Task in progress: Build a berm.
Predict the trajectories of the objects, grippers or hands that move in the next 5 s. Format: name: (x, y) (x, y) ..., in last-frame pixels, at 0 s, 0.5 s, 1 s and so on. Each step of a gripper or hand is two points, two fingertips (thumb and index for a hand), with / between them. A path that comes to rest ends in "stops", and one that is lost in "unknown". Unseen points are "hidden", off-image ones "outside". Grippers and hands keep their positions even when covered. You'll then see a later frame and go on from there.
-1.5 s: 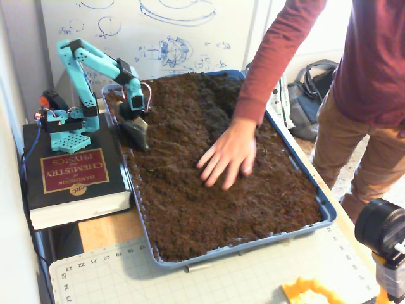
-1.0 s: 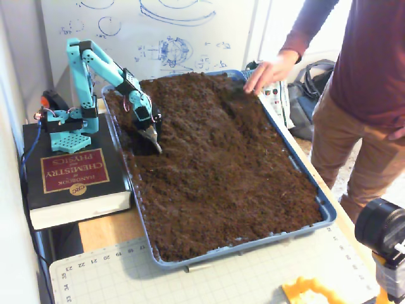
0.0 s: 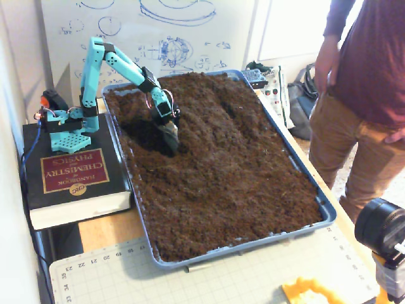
metal scraper blade: (169, 135) (148, 128) (127, 121) (126, 117) (135, 112) (155, 104) (166, 105) (179, 106) (168, 119) (149, 145) (152, 165)
teal robot gripper: (170, 133)/(175, 130) (148, 125)/(153, 123) (127, 117)/(132, 115) (126, 113)/(130, 111) (135, 108)/(139, 106) (154, 103)/(159, 101) (165, 104)/(169, 101) (177, 103)/(182, 101) (167, 116)/(172, 114) (149, 143)/(154, 140) (153, 163)/(157, 160)
hand on the left: (332, 85)/(322, 95) (334, 92)/(326, 97) (336, 98)/(329, 98) (332, 110)/(324, 103) (332, 112)/(324, 105) stops

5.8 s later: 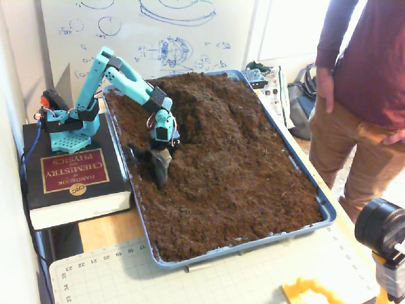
metal scraper blade: (160, 165) (168, 157) (182, 148) (198, 137) (216, 117) (244, 102) (255, 118) (249, 130) (238, 137) (229, 141) (229, 129)
teal robot gripper: (161, 161)/(166, 159) (168, 154)/(174, 151) (183, 145)/(188, 142) (198, 136)/(203, 133) (215, 117)/(220, 115) (243, 102)/(248, 100) (255, 119)/(259, 116) (249, 130)/(253, 127) (237, 138)/(242, 135) (228, 142)/(233, 139) (228, 129)/(233, 126)

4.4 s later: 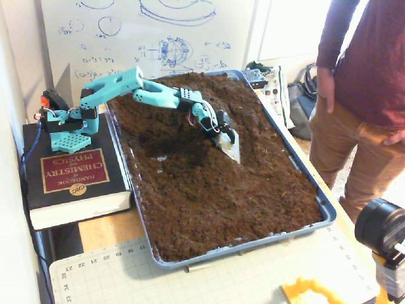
metal scraper blade: (228, 143) (229, 132) (229, 120) (232, 103) (234, 108) (231, 120) (217, 124) (206, 122) (212, 108) (228, 87) (225, 90)
teal robot gripper: (228, 144)/(233, 141) (228, 132)/(233, 129) (228, 119)/(232, 116) (229, 102)/(234, 100) (231, 109)/(236, 106) (229, 122)/(234, 119) (215, 123)/(220, 120) (205, 121)/(210, 118) (209, 106)/(214, 104) (224, 86)/(229, 83) (222, 89)/(227, 87)

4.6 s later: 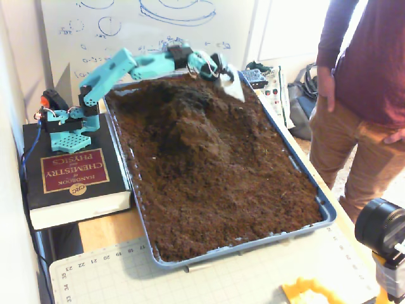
metal scraper blade: (232, 83) (224, 92) (216, 101) (208, 110) (197, 109) (202, 99) (204, 88) (211, 85) (212, 93) (205, 99) (197, 104)
teal robot gripper: (228, 82)/(233, 79) (220, 91)/(225, 88) (213, 101)/(218, 98) (205, 110)/(211, 107) (196, 109)/(201, 105) (199, 98)/(204, 96) (201, 87)/(206, 84) (208, 84)/(213, 82) (208, 94)/(213, 91) (201, 101)/(206, 98) (193, 105)/(199, 102)

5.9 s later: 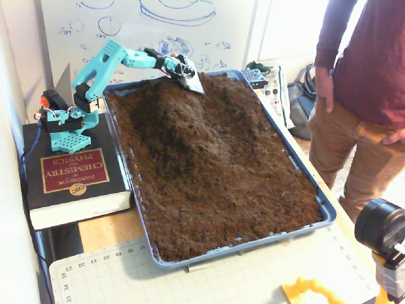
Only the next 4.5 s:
metal scraper blade: (191, 78) (199, 84) (215, 96) (209, 95) (204, 94) (197, 94) (187, 96) (199, 91) (215, 84) (217, 125)
teal robot gripper: (189, 77)/(194, 73) (197, 83)/(202, 80) (211, 94)/(216, 91) (206, 94)/(211, 91) (201, 94)/(206, 91) (194, 95)/(199, 92) (184, 97)/(189, 93) (195, 90)/(200, 87) (211, 82)/(216, 79) (215, 125)/(220, 122)

